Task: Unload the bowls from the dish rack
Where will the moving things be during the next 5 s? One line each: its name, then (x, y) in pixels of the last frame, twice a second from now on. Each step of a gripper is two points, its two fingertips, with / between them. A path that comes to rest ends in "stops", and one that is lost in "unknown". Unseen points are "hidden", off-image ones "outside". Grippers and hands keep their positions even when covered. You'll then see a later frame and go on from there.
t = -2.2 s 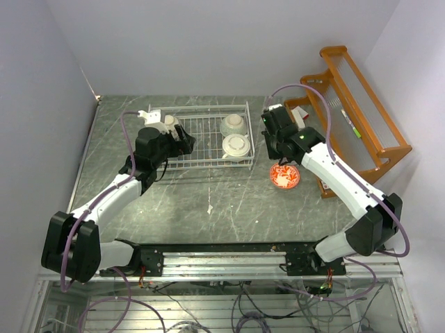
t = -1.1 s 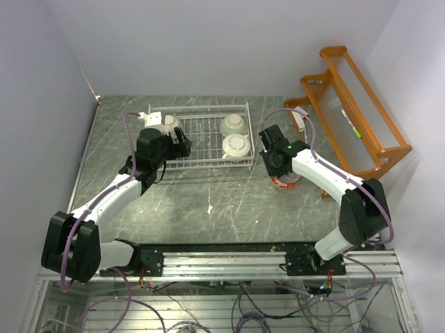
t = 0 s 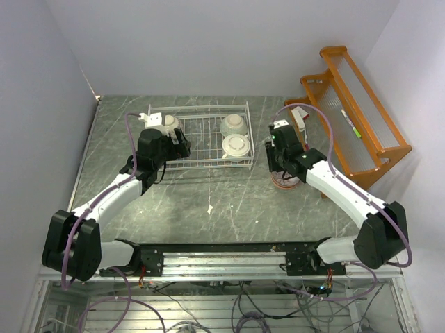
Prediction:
brown and white patterned bowl: (171, 126) (171, 126) (171, 126) (171, 126) (171, 126) (171, 126) (172, 127) (175, 127) (183, 127) (194, 125) (202, 124)
robot's left gripper: (168, 146)/(189, 143) (164, 137)/(186, 135) (167, 123)/(188, 120) (162, 119)/(183, 117) (158, 121)/(176, 119) (164, 118)/(171, 118) (162, 118)/(173, 117) (167, 119)/(178, 119) (177, 115)/(187, 114) (186, 113)/(196, 112) (193, 121)/(202, 119)
robot's right gripper: (272, 164)/(280, 162) (262, 163)/(272, 161) (260, 166)/(270, 164) (259, 167)/(268, 165) (259, 169)/(268, 167) (258, 169)/(268, 167) (258, 169)/(268, 167) (258, 169)/(268, 167) (258, 169)/(268, 167) (249, 160)/(264, 157) (240, 145)/(253, 143)

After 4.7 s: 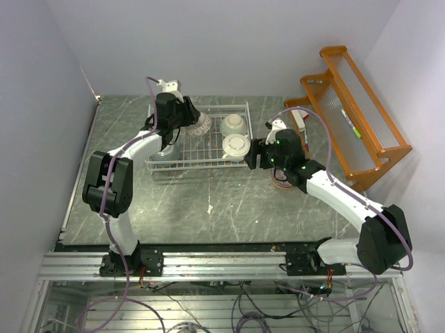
brown and white patterned bowl: (199, 123) (204, 125) (209, 123) (211, 125) (213, 126) (212, 127) (209, 126) (207, 125) (208, 125) (208, 127) (211, 130)
robot's left gripper: (190, 115)/(200, 114) (194, 119)/(202, 117) (199, 116)/(204, 112) (200, 119)/(204, 116) (204, 120)/(207, 117) (203, 121)/(206, 117) (198, 120)/(201, 116) (198, 120)/(201, 116) (198, 119)/(201, 116) (192, 124)/(196, 119) (179, 118)/(187, 113)
robot's right gripper: (245, 157)/(262, 154) (234, 141)/(244, 139) (227, 134)/(233, 135) (220, 124)/(224, 125) (210, 124)/(214, 125) (211, 125)/(213, 125) (212, 124)/(213, 125) (212, 124)/(212, 124) (208, 125)/(208, 125) (206, 128)/(206, 128) (211, 130)/(211, 130)

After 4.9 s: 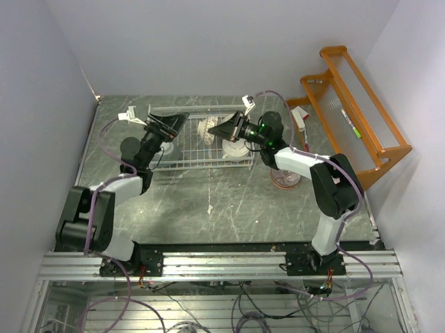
brown and white patterned bowl: (207, 130) (227, 133) (281, 159) (285, 168) (286, 173) stops
robot's left gripper: (182, 119)/(188, 114) (161, 129)/(179, 125) (161, 140)/(181, 137) (177, 151)/(198, 151) (173, 154)/(195, 154) (173, 155)/(195, 154) (173, 155)/(195, 155) (174, 156)/(195, 156) (174, 156)/(195, 156) (174, 157)/(196, 156) (170, 147)/(193, 145)
robot's right gripper: (209, 130)/(209, 130) (227, 139)/(228, 139) (272, 163)/(273, 163) (281, 171)/(282, 171) (278, 170)/(279, 170) (276, 172)/(277, 172) (273, 171)/(277, 170) (274, 170)/(279, 169) (274, 170)/(275, 170) (273, 171)/(276, 170) (274, 159)/(282, 159)

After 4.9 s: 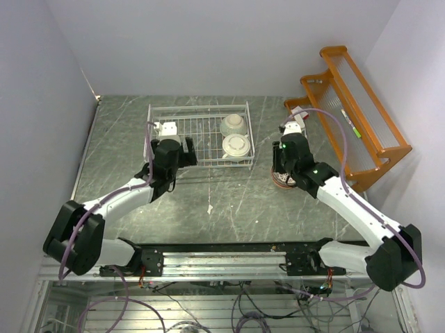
grey-blue bowl: hidden hidden hidden hidden hidden hidden hidden (175, 147) (184, 142) (194, 138) (204, 134)
robot's left gripper: (171, 151)/(193, 150) (159, 133)/(182, 130) (154, 144)/(174, 141) (158, 143)/(173, 140) (158, 145)/(175, 142) (161, 149)/(177, 146) (164, 148)/(176, 147) (169, 145)/(180, 144) (176, 135)/(187, 133) (183, 132)/(192, 129) (191, 128)/(199, 125)
robot's right gripper: (274, 160)/(282, 159) (271, 162)/(280, 161) (271, 162)/(279, 161) (271, 162)/(279, 161) (271, 162)/(279, 161) (270, 162)/(278, 161) (270, 163)/(278, 162) (268, 164)/(276, 162) (257, 156)/(264, 155) (225, 143)/(236, 141) (209, 143)/(218, 143)

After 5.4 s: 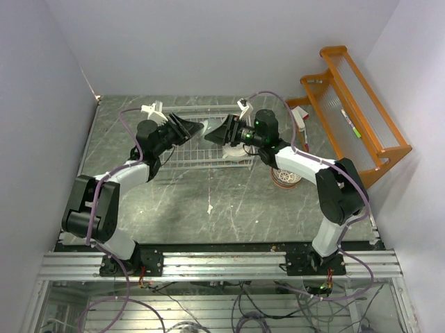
grey-blue bowl: (209, 133) (210, 135) (215, 135) (219, 136) (246, 138) hidden (296, 164) (293, 166) (290, 169) stops
robot's left gripper: (197, 129)/(202, 125) (198, 131)/(202, 127) (196, 128)/(197, 127) (189, 132)/(193, 130) (171, 139)/(186, 137) (169, 142)/(185, 141) (169, 145)/(185, 143) stops
robot's right gripper: (205, 137)/(213, 137) (206, 135)/(210, 135) (208, 139)/(209, 139) (212, 142)/(213, 142) (231, 143)/(232, 142) (262, 152)/(264, 151) (282, 167)/(283, 167) (280, 166)/(282, 166) (277, 171)/(279, 170) (275, 169)/(282, 167) (276, 164)/(279, 163)

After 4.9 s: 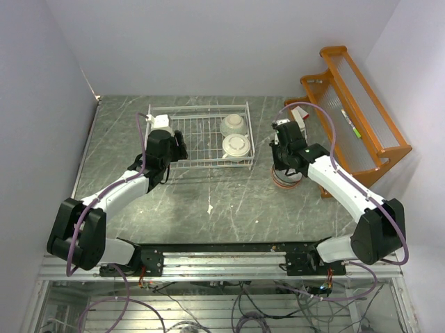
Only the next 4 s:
robot's left gripper: (170, 147)/(186, 146) (170, 148)/(186, 146) (176, 147)/(191, 147) (180, 150)/(196, 150) (178, 154)/(195, 153) (179, 158)/(196, 157) stops
robot's right gripper: (276, 164)/(279, 163) (276, 165)/(277, 164) (275, 162)/(283, 160) (260, 133)/(276, 132) (227, 115)/(247, 113) (217, 114)/(238, 111) (215, 120)/(235, 116) (212, 121)/(228, 119) (207, 121)/(223, 118)

